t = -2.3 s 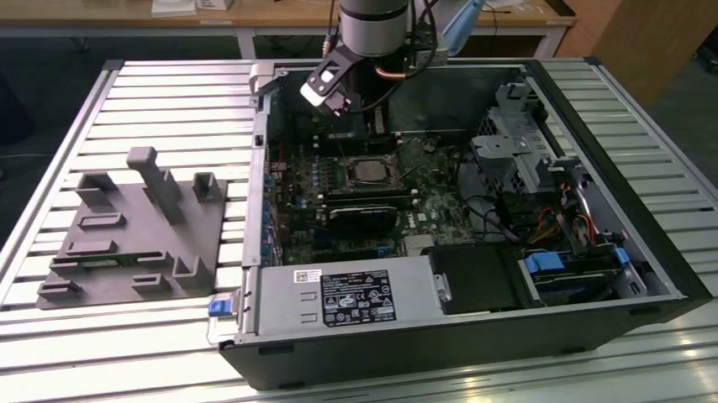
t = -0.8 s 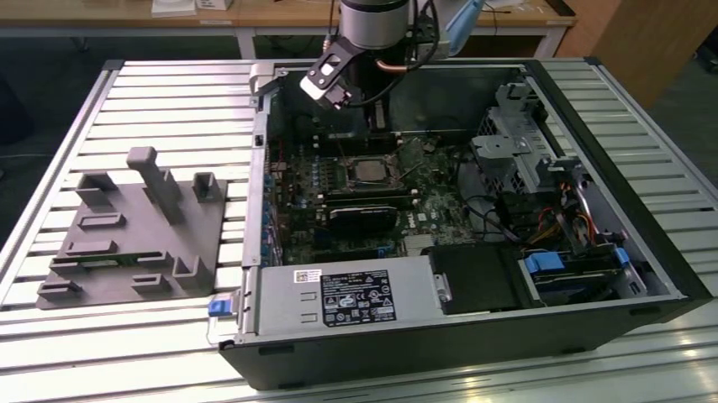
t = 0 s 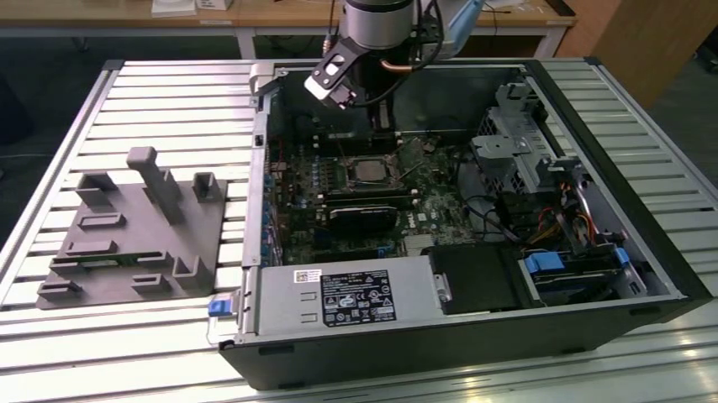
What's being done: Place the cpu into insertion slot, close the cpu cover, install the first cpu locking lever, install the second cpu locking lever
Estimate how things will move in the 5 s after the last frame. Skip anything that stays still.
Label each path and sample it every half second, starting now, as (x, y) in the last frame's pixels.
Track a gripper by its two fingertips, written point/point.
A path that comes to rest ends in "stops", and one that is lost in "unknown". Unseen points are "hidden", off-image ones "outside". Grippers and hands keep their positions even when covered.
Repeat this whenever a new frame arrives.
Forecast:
gripper: (378, 151)/(378, 151) (382, 151)/(382, 151) (389, 151)/(389, 150) (395, 150)/(395, 150) (399, 150)/(399, 150) (403, 150)/(402, 150) (407, 150)/(406, 149) (413, 149)/(412, 149) (419, 149)/(419, 149) (426, 149)/(426, 148) (433, 148)/(433, 148)

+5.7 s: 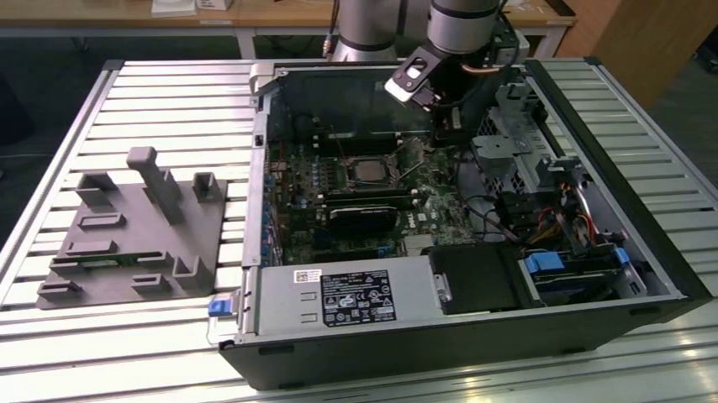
metal cpu locking lever: (411, 170) (411, 170) (411, 170) (411, 170) (411, 170) (411, 170) (409, 169) (406, 167) (402, 166) (398, 165) (394, 165)
gripper: (435, 151)/(435, 150) (435, 154)/(435, 154) (434, 158)/(434, 157) (433, 159)/(433, 159) (433, 159)/(433, 159) (429, 159)/(429, 159) (424, 159)/(424, 159) (418, 160)/(418, 159) (411, 160)/(411, 160) (404, 160)/(403, 160) (398, 160)/(398, 160)

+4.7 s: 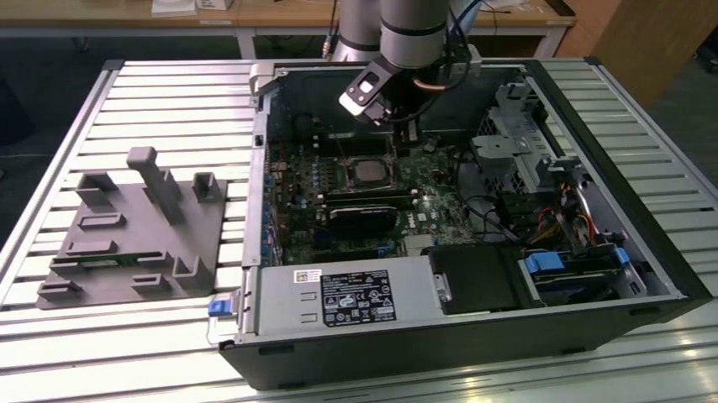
metal cpu locking lever: (396, 165) (394, 165) (393, 165) (391, 166) (389, 167) (386, 168) stops
gripper: (401, 160)/(401, 160) (398, 160)/(398, 160) (397, 161)/(397, 160) (393, 162)/(393, 162) (388, 164)/(388, 164) (383, 166)/(383, 166) (378, 168)/(378, 167) stops

